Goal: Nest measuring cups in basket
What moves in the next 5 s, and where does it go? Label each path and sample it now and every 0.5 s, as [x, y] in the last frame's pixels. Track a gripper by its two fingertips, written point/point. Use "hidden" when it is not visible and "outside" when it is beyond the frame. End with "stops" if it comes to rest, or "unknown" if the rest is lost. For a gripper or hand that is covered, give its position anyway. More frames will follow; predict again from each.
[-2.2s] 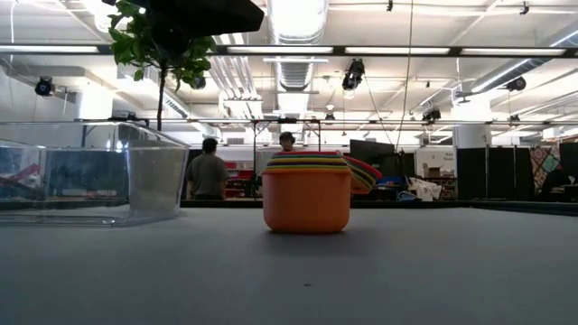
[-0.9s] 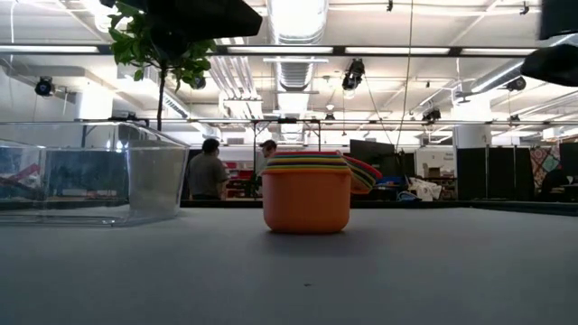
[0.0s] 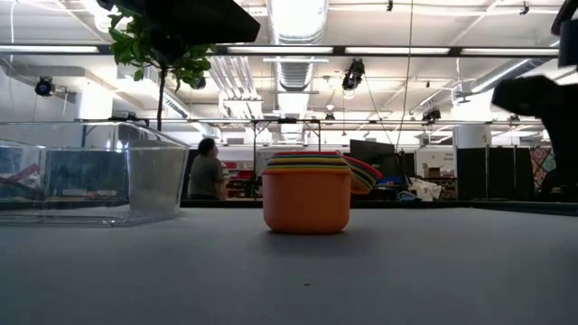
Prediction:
nested measuring cup stack with orange outer cup: [312, 191] [312, 191] [312, 191] [312, 191] [312, 191] [312, 191] [312, 191] [309, 190] [295, 186] [288, 191] [288, 191]
blue measuring cup: hidden [576, 217] [576, 221] [571, 227] [538, 218] [409, 115] [335, 99] [326, 132] [311, 151] [295, 154] [295, 154]
red measuring cup: [316, 162] [316, 162] [316, 162] [316, 162] [316, 162] [316, 162] [316, 162] [315, 160] [307, 156] [295, 160] [295, 160]
robot's left gripper: [256, 35]/[258, 31] [254, 41]/[256, 37] [258, 46]/[259, 42] [259, 48]/[260, 44] [259, 49]/[260, 45] [256, 25]/[256, 20] [220, 11]/[220, 7] [188, 5]/outside [188, 8]/[187, 2] [189, 10]/[187, 5] [189, 12]/[188, 7]
robot's right gripper: outside outside outside/[576, 232] outside [573, 226]/[533, 216] [436, 145]/[414, 137] [364, 127]/[350, 121] [357, 161]/[342, 154] [347, 165]/[325, 154] [350, 155]/[323, 148] [350, 181]/[320, 171]

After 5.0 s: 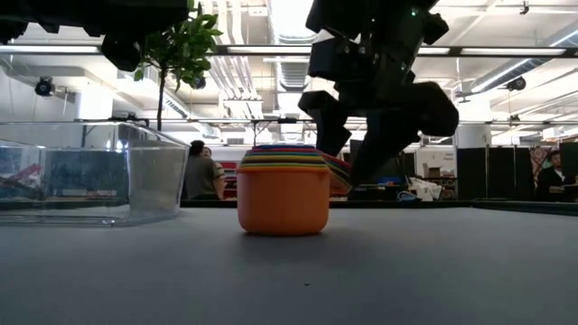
nested measuring cup stack with orange outer cup: [288, 191] [286, 191] [284, 192] [284, 192] [284, 192] [284, 192] [284, 192] [284, 192] [300, 188] [307, 184] [297, 183]
blue measuring cup: [295, 154] [293, 154] [284, 155] [284, 155] [284, 155] [284, 155] [284, 155] [284, 155] [301, 151] [314, 151] [319, 172]
red measuring cup: [295, 160] [293, 160] [284, 161] [284, 161] [284, 161] [284, 161] [284, 161] [284, 161] [301, 157] [313, 156] [313, 163]
robot's left gripper: [189, 12]/[188, 7] [189, 13]/[188, 7] [195, 27]/[194, 22] [233, 58]/[230, 58] [272, 86]/[263, 86] [291, 132]/[253, 136] [293, 164]/[248, 173] [299, 183]/[255, 192] [289, 190]/[262, 195] [278, 190]/[263, 192] [269, 148]/[263, 149]
robot's right gripper: [350, 181]/[320, 171] [337, 180]/[309, 169] [321, 172]/[303, 157] [395, 145]/[381, 140] [383, 61]/[380, 62] [387, 68]/[386, 69] [376, 51]/[376, 53] [376, 52]/[375, 53] [375, 49]/[375, 51] [375, 37]/[375, 40] [376, 35]/[375, 37]

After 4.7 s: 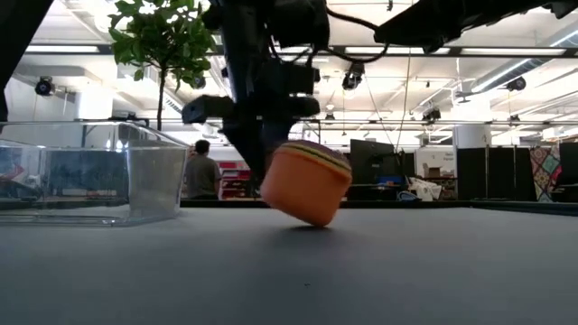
nested measuring cup stack with orange outer cup: [305, 183] [291, 182] [284, 181] [302, 180] [305, 184] [308, 188] stops
blue measuring cup: [314, 152] [322, 186] [329, 213] [329, 213] hidden hidden hidden hidden hidden hidden hidden
red measuring cup: [313, 157] [313, 167] [318, 178] [341, 186] [335, 175] [328, 164] [323, 155] stops
robot's left gripper: [276, 176]/[263, 179] [258, 154]/[256, 155] [264, 159]/[262, 159] [274, 159]/[273, 160] [253, 160]/[253, 161] [252, 192]/[248, 202] [257, 167]/[244, 188] [247, 110]/[235, 123] [267, 132]/[254, 137] [259, 173]/[249, 178] [220, 165]/[211, 165]
robot's right gripper: [376, 34]/[375, 37] [376, 35]/[375, 38] [378, 43]/[377, 45] [380, 53]/[380, 55] [378, 55]/[378, 57] [375, 54]/[375, 56] [375, 54]/[375, 56] [379, 63]/[379, 64] [396, 79]/[394, 82] [404, 168]/[404, 168] [367, 187]/[367, 187]

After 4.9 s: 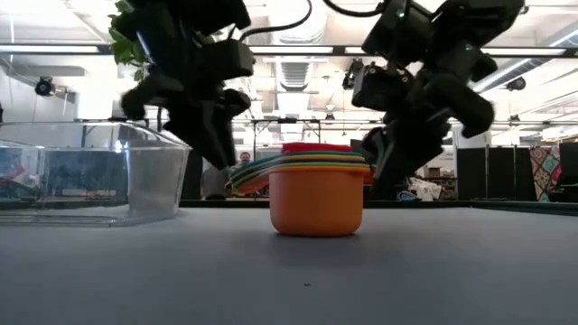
red measuring cup: [325, 157] [319, 155] [318, 151] [319, 152] [318, 152] [316, 153] [313, 156] stops
robot's left gripper: [233, 166]/[225, 168] [214, 187]/[214, 187] [219, 207]/[219, 207] [229, 204]/[229, 204] [234, 203]/[234, 203] [240, 200]/[239, 200] [242, 198]/[242, 198] [241, 145]/[241, 145] [281, 146]/[276, 146] [287, 187]/[287, 181] [291, 215]/[293, 206]
robot's right gripper: [374, 191]/[374, 191] [344, 167]/[343, 167] [335, 147]/[335, 147] [349, 167]/[349, 167] [369, 180]/[369, 180] [331, 190]/[331, 190] [279, 196]/[279, 196] [326, 168]/[326, 168] [345, 166]/[345, 166] [344, 200]/[344, 200] [345, 219]/[345, 219]

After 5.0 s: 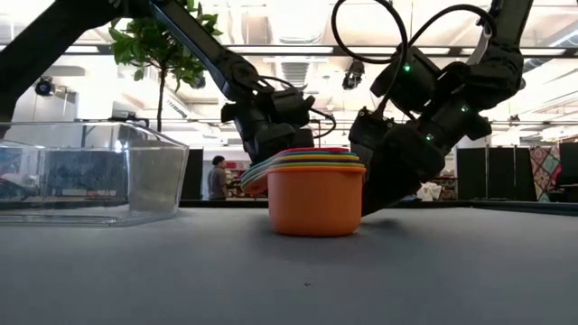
blue measuring cup: hidden hidden hidden [322, 144] [316, 106] [306, 101] [311, 115] [307, 136] [301, 153] stops
robot's left gripper: [292, 215]/[294, 206] [298, 217]/[300, 209] [303, 196]/[303, 196] [308, 113]/[308, 113] [272, 74]/[272, 74] [258, 60]/[258, 60] [257, 74]/[257, 74] [238, 112]/[231, 120] [246, 90]/[226, 107] [268, 112]/[236, 128] [281, 149]/[251, 174]
robot's right gripper: [345, 218]/[345, 218] [348, 219]/[348, 219] [356, 220]/[356, 220] [380, 170]/[380, 170] [381, 144]/[381, 144] [373, 139]/[373, 139] [370, 135]/[370, 135] [370, 135]/[370, 135] [370, 134]/[370, 135] [370, 133]/[370, 133] [369, 130]/[369, 130]

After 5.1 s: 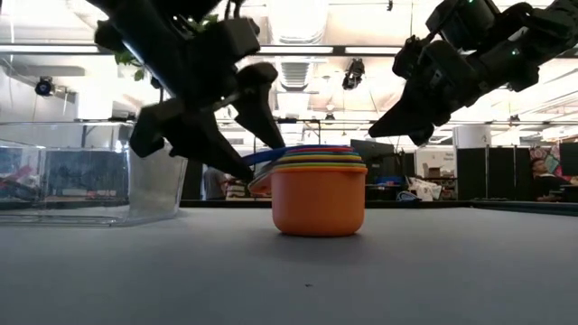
nested measuring cup stack with orange outer cup: [315, 191] [315, 191] [315, 191] [315, 191] [316, 191] [317, 191] [317, 191] [316, 191] [317, 191] [318, 191] [327, 189]
blue measuring cup: [300, 154] [301, 154] [302, 154] [303, 154] [304, 154] [307, 154] [309, 154] [310, 154] [311, 154] [313, 154] [318, 155]
robot's left gripper: [282, 150]/[253, 175] [292, 150]/[261, 172] [295, 170]/[254, 184] [297, 192]/[254, 202] [295, 183]/[261, 188] [294, 202]/[260, 206] [291, 194]/[270, 197] [283, 195]/[257, 196] [289, 180]/[258, 177] [285, 189]/[259, 187] [285, 191]/[268, 191]

